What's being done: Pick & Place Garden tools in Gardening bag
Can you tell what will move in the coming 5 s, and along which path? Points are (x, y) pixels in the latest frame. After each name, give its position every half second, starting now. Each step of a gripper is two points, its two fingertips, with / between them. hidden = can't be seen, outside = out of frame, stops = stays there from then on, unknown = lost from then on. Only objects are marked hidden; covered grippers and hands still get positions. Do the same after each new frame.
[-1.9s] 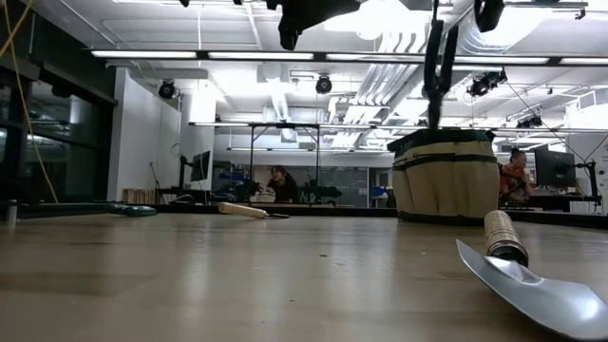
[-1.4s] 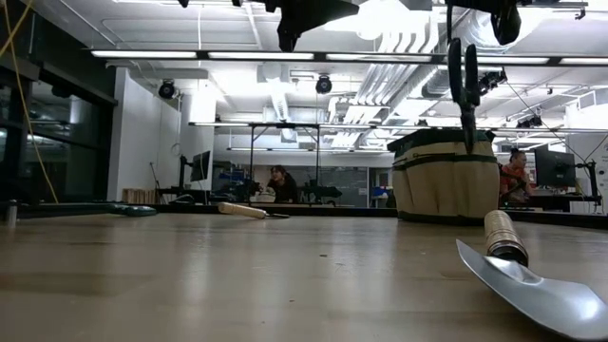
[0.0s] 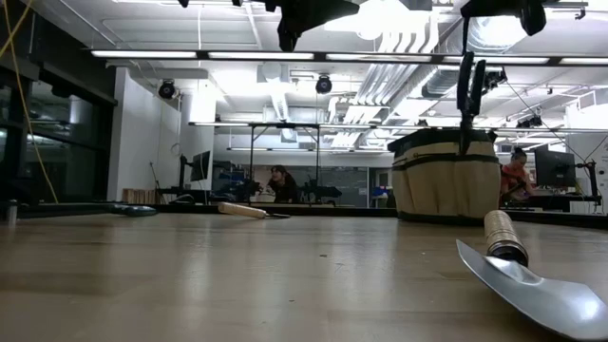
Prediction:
dark-handled pruning shears: (469, 101) (475, 99) (484, 104) (486, 116) (478, 127) (479, 131) (479, 137) (479, 144) (474, 150) (476, 157) (478, 160)
robot's left gripper: (359, 7)/outside (359, 7)/outside (359, 7)/outside (359, 7)/outside (359, 7)/outside (361, 3)/outside (361, 3)/outside outside outside outside outside
robot's right gripper: (460, 13)/(460, 13) (470, 13)/(470, 13) (477, 20)/(477, 20) (471, 33)/(471, 33) (463, 50)/(464, 50) (466, 53)/(466, 53) (467, 70)/(467, 70) (454, 66)/(454, 66) (441, 74)/(441, 74) (435, 98)/(435, 98) (440, 105)/(440, 105)

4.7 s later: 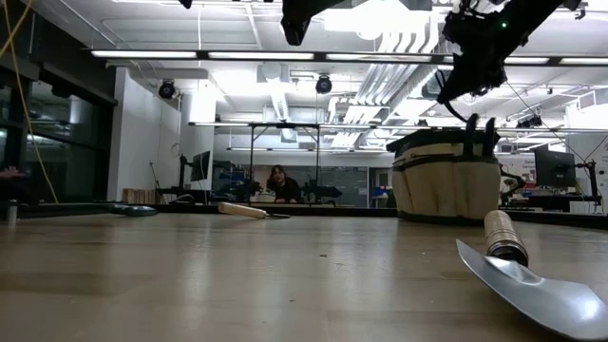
robot's left gripper: outside outside outside (342, 19)/outside (333, 72)/(341, 50) (349, 134)/(359, 110) (377, 149)/(390, 129) (379, 160)/(392, 139) (384, 154)/(396, 133) (388, 153)/(400, 131) (392, 153)/(404, 131)
robot's right gripper: (438, 103)/(438, 103) (440, 105)/(440, 105) (436, 85)/(443, 93) (445, 58)/(453, 75) (450, 63)/(461, 81) (445, 61)/(456, 79) stops

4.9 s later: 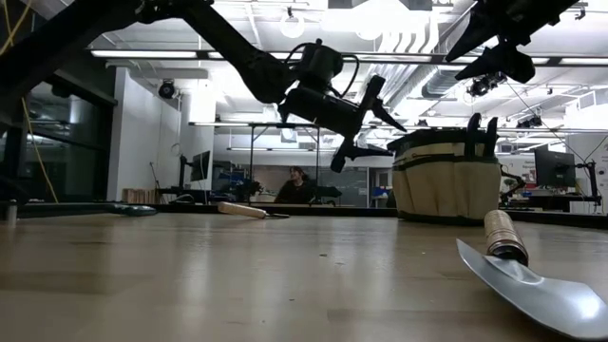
dark-handled pruning shears: (479, 160) (479, 160) (479, 160) (482, 159) (475, 153) (450, 148) (445, 146) (460, 139) (468, 135) stops
beige and green gardening bag: (446, 177) (446, 177) (446, 177) (445, 176) (441, 175) (423, 173) (416, 171) (424, 168) (430, 166) stops
robot's left gripper: (392, 153)/(404, 131) (394, 151)/(402, 136) (395, 149)/(399, 143) (402, 142)/(402, 141) (391, 150)/(392, 150) (356, 144)/(357, 144) (356, 145)/(357, 145) (367, 139)/(367, 138) (369, 138)/(370, 138) stops
robot's right gripper: (446, 62)/(455, 78) (446, 62)/(455, 78) (448, 64)/(457, 80) (450, 67)/(461, 83) (462, 80)/(475, 95) (461, 84)/(474, 98) (463, 97)/(479, 113) (463, 106)/(482, 121) (464, 112)/(485, 127) (472, 125)/(492, 137) (477, 134)/(478, 135)

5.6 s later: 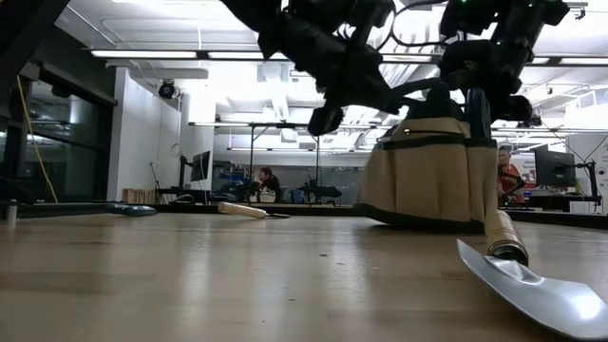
dark-handled pruning shears: (478, 144) (462, 145) (462, 148) (461, 150) (460, 148) (463, 148) (465, 148) (461, 149) (456, 149) (451, 150) (450, 150)
beige and green gardening bag: (428, 166) (408, 165) (405, 167) (404, 169) (403, 166) (404, 166) (403, 166) (397, 167) (391, 167) (384, 167) (383, 167)
robot's left gripper: (399, 108)/(399, 108) (408, 103)/(408, 103) (401, 111)/(406, 102) (369, 109)/(379, 84) (352, 88)/(355, 74) (358, 88)/(356, 85) (354, 93)/(350, 92) (349, 127)/(341, 128) (327, 143)/(319, 143) (313, 144)/(312, 143) (315, 140)/(312, 138)
robot's right gripper: (463, 140)/(463, 140) (434, 131)/(434, 131) (424, 155)/(424, 155) (424, 149)/(424, 150) (424, 149)/(424, 149) (423, 141)/(424, 144) (424, 102)/(429, 113) (435, 65)/(439, 82) (449, 63)/(453, 82) stops

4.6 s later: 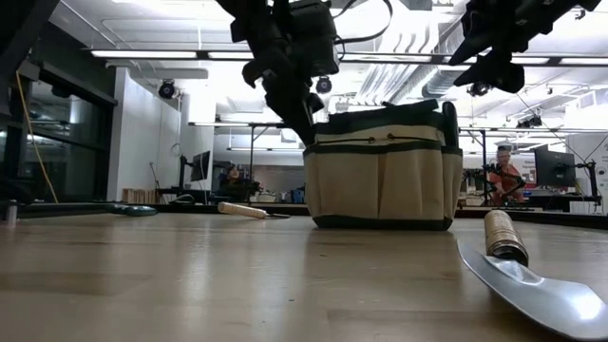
narrow wooden-handled trowel: (253, 212) (253, 212) (253, 212) (253, 212) (253, 212) (253, 212) (253, 212) (253, 212) (253, 212) (260, 186) (279, 137)
robot's left gripper: (312, 143)/(312, 143) (316, 134)/(311, 130) (294, 110)/(293, 105) (239, 157)/(246, 153) (228, 184)/(237, 184) (228, 201)/(237, 201) (220, 208)/(229, 208) (223, 212)/(232, 212) (222, 215)/(230, 215) (223, 208)/(227, 206) (254, 131)/(258, 126)
robot's right gripper: (449, 66)/(453, 84) (449, 66)/(453, 84) (449, 67)/(454, 84) (448, 69)/(454, 86) (448, 68)/(454, 86) (448, 69)/(454, 86) (448, 70)/(454, 87) (447, 70)/(454, 87) (447, 70)/(454, 87) (447, 70)/(453, 87) (420, 20)/(418, 38)

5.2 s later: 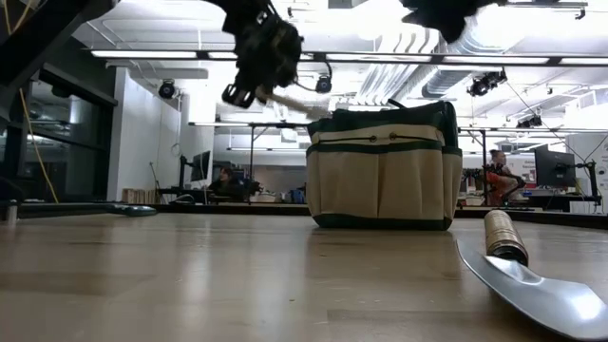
narrow wooden-handled trowel: (294, 105) (315, 58) (325, 39) (332, 26) (341, 19) (346, 20) (348, 22) (358, 25) (361, 32) (367, 35) (386, 25)
robot's left gripper: (265, 100)/(269, 94) (288, 44)/(291, 35) (300, 27)/(303, 19) (309, 14)/(312, 5) (321, 10)/outside (327, 14)/(330, 5) (327, 14)/(330, 4) (328, 12)/(331, 2) (330, 15)/outside (326, 30)/(329, 10) (292, 38)/(295, 22)
robot's right gripper: (400, 5)/(398, 19) (351, 17)/(357, 12) (334, 32)/(341, 19) (325, 36)/(330, 20) (323, 23)/(328, 6) (327, 20)/(330, 12) (329, 21)/(331, 15) (329, 23)/(331, 17) (330, 22)/(332, 17) (334, 24)/(336, 19) outside

